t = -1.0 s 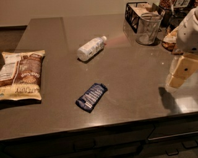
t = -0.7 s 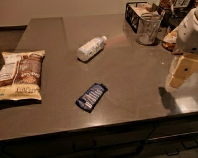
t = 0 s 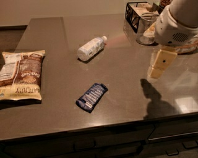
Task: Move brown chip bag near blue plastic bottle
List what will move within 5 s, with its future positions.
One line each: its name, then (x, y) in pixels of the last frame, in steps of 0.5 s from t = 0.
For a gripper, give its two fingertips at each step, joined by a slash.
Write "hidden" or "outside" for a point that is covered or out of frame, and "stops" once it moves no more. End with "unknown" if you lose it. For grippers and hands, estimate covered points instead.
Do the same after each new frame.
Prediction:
brown chip bag: (21, 76) (21, 76) (21, 76) (21, 76) (21, 76) (21, 76) (21, 76) (21, 76) (21, 76) (22, 74) (25, 71)
robot gripper: (152, 81)/(150, 70) (132, 75)/(131, 64) (110, 70)/(110, 60) (95, 68)/(95, 58) (78, 69)/(78, 58) (62, 70)/(62, 59) (48, 70)/(49, 60) (39, 71)/(40, 60) (31, 73)/(32, 62) (30, 74)/(30, 64) (35, 71)/(35, 63)

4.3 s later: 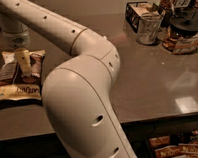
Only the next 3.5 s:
brown chip bag: (21, 76) (24, 72) (27, 68) (33, 64) (46, 56) (58, 50) (60, 48) (59, 47)
robot gripper: (28, 75)/(29, 64) (33, 72)/(34, 63) (38, 69)/(38, 63) (46, 64)/(45, 60) (57, 57)/(56, 53) (67, 51)/(66, 48) (69, 50)/(68, 45) (68, 50)/(67, 44)

